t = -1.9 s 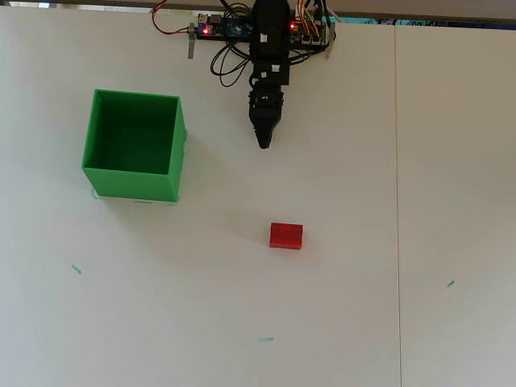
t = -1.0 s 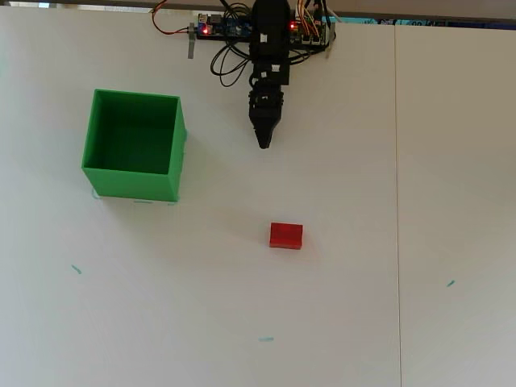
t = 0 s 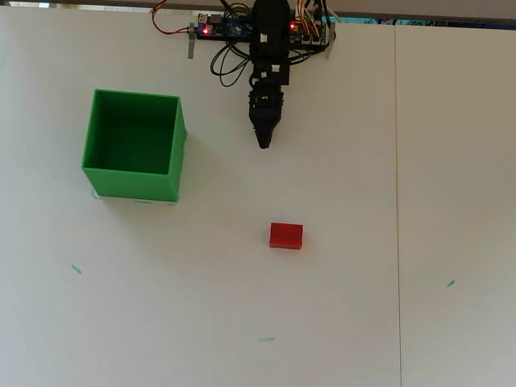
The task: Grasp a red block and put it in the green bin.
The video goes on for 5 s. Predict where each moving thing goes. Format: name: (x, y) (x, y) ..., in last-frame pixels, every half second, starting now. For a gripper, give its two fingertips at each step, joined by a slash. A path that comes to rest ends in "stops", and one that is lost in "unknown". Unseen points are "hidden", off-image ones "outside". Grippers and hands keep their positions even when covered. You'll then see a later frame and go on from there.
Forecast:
red block: (286, 235) (286, 235) (286, 235) (286, 235) (286, 235) (286, 235) (286, 235) (286, 235) (286, 235) (286, 235) (278, 225)
black robot gripper: (264, 148)/(264, 146) (265, 148)/(265, 147) (273, 160)/(274, 158) (298, 206)/(298, 203) (303, 222)/(302, 217) (295, 224)/(294, 217) (292, 233)/(292, 220) (290, 245)/(291, 224) (290, 249)/(290, 225) (289, 253)/(289, 226) (277, 240)/(279, 217)

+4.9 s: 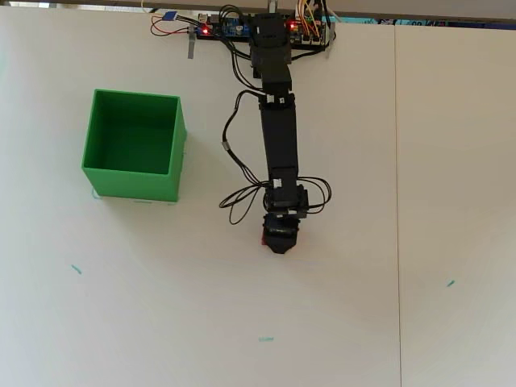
red block: (279, 234) (274, 190) (186, 114) (143, 132) (156, 141) stops
black robot gripper: (279, 252)/(281, 225) (268, 195)/(275, 183) (181, 110)/(192, 109) (134, 131)/(150, 127) (122, 126)/(148, 115) (199, 95)/(214, 92) (237, 74)/(250, 77) (248, 92)/(262, 88) (250, 130)/(264, 117) (256, 147)/(266, 137) (259, 148)/(267, 142)

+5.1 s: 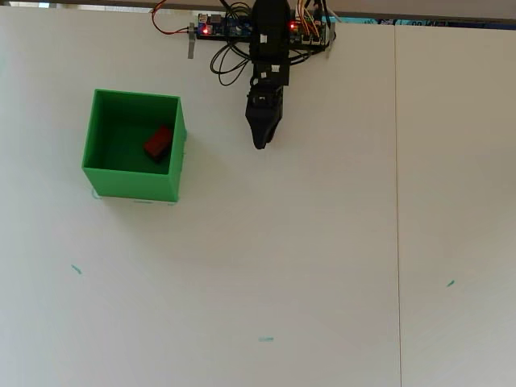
black robot gripper: (259, 148)/(267, 142) (260, 148)/(267, 141) (260, 148)/(267, 141) (263, 148)/(266, 145) (269, 148)/(270, 146) stops

